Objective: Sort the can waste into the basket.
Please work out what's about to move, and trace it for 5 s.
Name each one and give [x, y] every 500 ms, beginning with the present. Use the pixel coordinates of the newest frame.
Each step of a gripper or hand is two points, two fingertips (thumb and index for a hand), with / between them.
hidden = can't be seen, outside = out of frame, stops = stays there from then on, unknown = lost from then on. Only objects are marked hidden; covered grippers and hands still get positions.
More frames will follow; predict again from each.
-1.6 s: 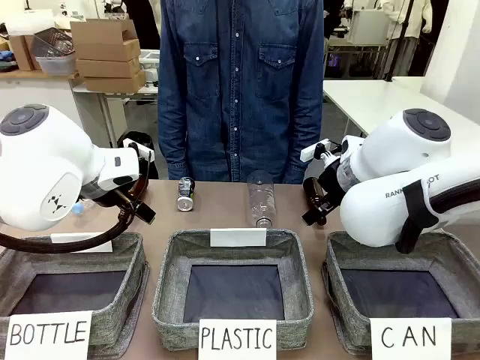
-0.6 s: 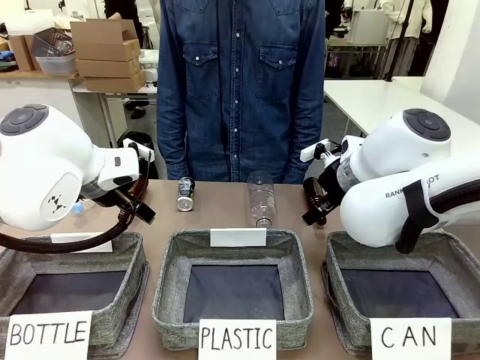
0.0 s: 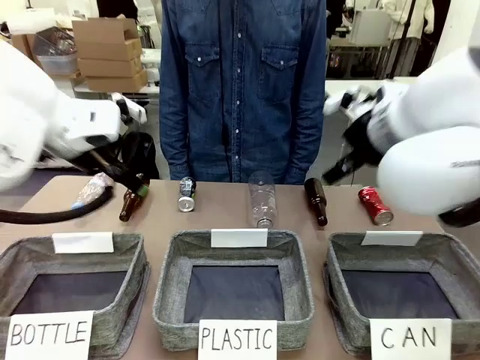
small plastic bottle with blue cap: [90, 193] [90, 193] [90, 193] [90, 193] [90, 193] [89, 194] [89, 194] [192, 119] [236, 44] [213, 71] [111, 239]
hand on the left: outside outside outside outside outside outside [103, 196]/[73, 198] [203, 110]/[195, 122] [226, 38]/[239, 46] [204, 66]/[208, 75] [129, 230]/[92, 250]
robot's left gripper: [140, 190]/[117, 170] [121, 174]/[100, 150] [88, 167]/[87, 166] [60, 139]/[74, 168] stops
robot's right gripper: [352, 156]/[324, 174] [376, 122]/[344, 142] [373, 156]/[349, 152] [410, 161]/[406, 123] [407, 167]/[399, 129] [425, 178]/[394, 166] [463, 167]/[422, 163] [458, 163]/[419, 161] [420, 190]/[388, 188] [390, 202]/[362, 198] [381, 203]/[355, 199]

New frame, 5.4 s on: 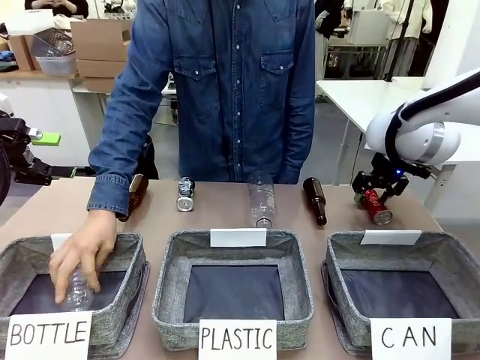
small plastic bottle with blue cap: [78, 289] [83, 260] [184, 245] [226, 278] [217, 290] stops
brown glass bottle: [316, 200] [316, 200] [316, 200] [316, 200] [316, 200] [316, 200] [316, 200] [316, 200] [316, 200] [316, 200] [286, 141]
dented red can: [375, 205] [375, 205] [379, 202] [388, 192] [440, 179] [446, 197] [441, 197] [430, 237] [401, 295] [395, 308] [393, 307]
hand on the left: [97, 290]/[59, 301] [101, 262]/[71, 268] [191, 215]/[169, 220] [217, 189]/[203, 201] [188, 183]/[180, 190] outside outside outside outside outside outside
hand on the right: outside outside outside outside outside outside outside [280, 184]/[284, 192] [291, 165]/[290, 176] [301, 191]/[317, 196] [280, 136]/[298, 144]
robot's right gripper: [375, 204]/[360, 202] [375, 205]/[363, 204] [370, 208]/[364, 208] [374, 200]/[369, 199] [418, 187]/[413, 187] [433, 223]/[435, 228] [427, 221]/[437, 232] [421, 208]/[439, 229] [422, 207]/[443, 229] [419, 203]/[431, 214] [397, 150]/[399, 119]

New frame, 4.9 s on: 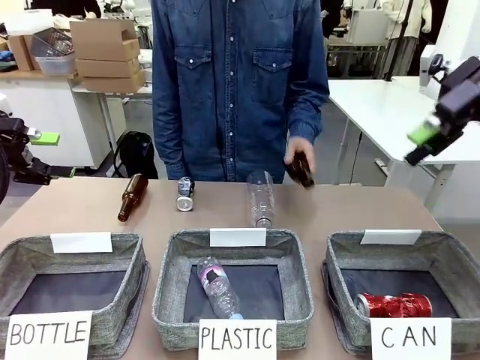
brown glass bottle: [299, 169] [234, 30] [235, 39] [223, 38] [186, 66] [83, 263] [66, 287] stops
hand on the left: outside outside [212, 45]/[212, 68] [223, 26]/[230, 47] [201, 52]/[186, 60] [97, 257]/[69, 278] [100, 247]/[63, 266] [165, 190]/[153, 199] outside outside outside
hand on the right: [287, 162]/[312, 172] [250, 34]/[241, 34] [250, 41]/[243, 45] [258, 76]/[243, 89] [281, 164]/[281, 174] [281, 182]/[287, 190] [279, 183]/[285, 191] outside outside outside outside
robot's left gripper: [59, 142]/[73, 170] [59, 142]/[73, 170] [59, 142]/[73, 170] [59, 142]/[73, 170] [53, 143]/[66, 170] outside outside outside [43, 134]/[50, 158] [76, 144]/[71, 165] [163, 165]/[138, 174]
robot's right gripper: [407, 162]/[409, 137] [381, 141]/[380, 103] [389, 145]/[389, 109] stops

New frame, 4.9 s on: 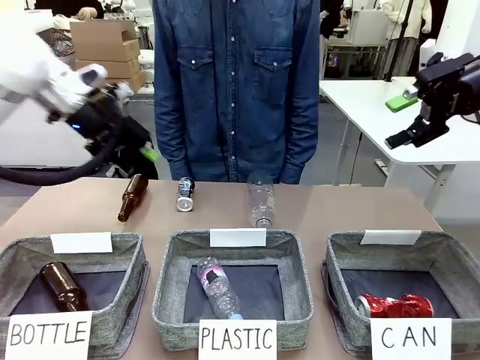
small plastic bottle with blue cap: [219, 289] [219, 289] [219, 289] [219, 289] [219, 289] [219, 289] [212, 290] [202, 291] [194, 289] stops
black and silver can: [186, 194] [186, 194] [186, 194] [185, 194] [183, 194] [161, 181] [101, 178] [38, 191] [28, 219] [111, 233] [257, 238]
large clear plastic bottle: [262, 200] [262, 200] [260, 181] [253, 87] [248, 38] [246, 105] [245, 210] [243, 284] [241, 288] stops
hand on the right: outside outside [254, 159]/[270, 175] [268, 83]/[269, 96] [271, 43]/[264, 53] [265, 94]/[262, 130] [256, 176]/[258, 213] [253, 226]/[255, 242] [272, 196]/[275, 206] outside outside
robot's left gripper: [153, 157]/[130, 169] [182, 189]/[155, 193] [194, 197]/[165, 198] [201, 195]/[178, 196] [191, 199]/[179, 200] [184, 193]/[172, 193] [130, 167]/[120, 167] [31, 212]/[37, 207] [27, 239]/[37, 225] [24, 246]/[35, 233] [224, 238]/[232, 216]
robot's right gripper: [389, 144]/[389, 108] [389, 144]/[389, 108] [389, 144]/[389, 108] [389, 144]/[389, 108] [389, 144]/[389, 108] [389, 144]/[389, 108] [389, 144]/[389, 108] [389, 144]/[389, 108] [389, 144]/[389, 108] [389, 144]/[389, 108] [448, 137]/[451, 97]

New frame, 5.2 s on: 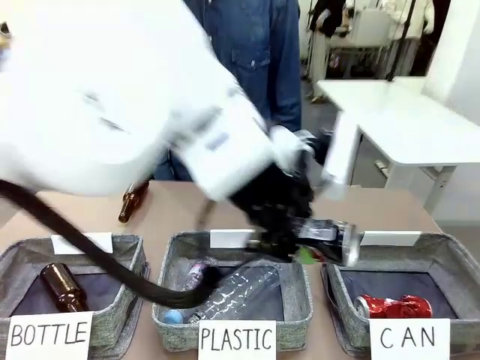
brown glass bottle: [133, 196] [133, 196] [133, 196] [198, 151] [230, 48] hidden [138, 181] [96, 283] stops
black and silver can: [315, 240] [426, 254] [425, 244] [405, 290] [403, 295] stops
hand on the left: outside [188, 160]/[187, 169] [146, 198]/[127, 200] [206, 139]/[196, 161] [213, 47]/[235, 54] [192, 66]/[201, 75] [148, 172]/[135, 184] [121, 256]/[115, 276] [162, 196]/[159, 208] [187, 160]/[185, 167] outside
robot's left gripper: [307, 257]/[316, 234] [415, 267]/[423, 249] [417, 261]/[428, 232] [417, 258]/[431, 222] [398, 251]/[415, 211] [191, 211]/[222, 172] outside/[29, 166] outside outside outside [82, 148]/[87, 161]

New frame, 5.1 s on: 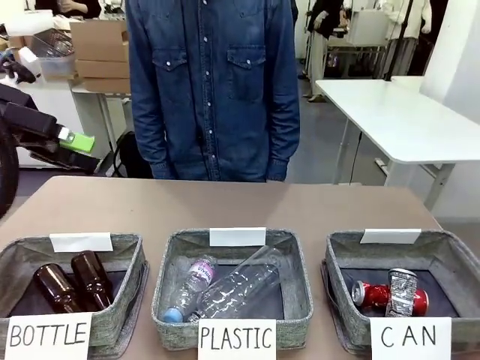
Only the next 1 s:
robot's left gripper: [95, 148]/[102, 164] [103, 154]/[115, 171] [101, 153]/[112, 170]
robot's right gripper: outside [444, 187]/[453, 135] [448, 194]/[463, 140]

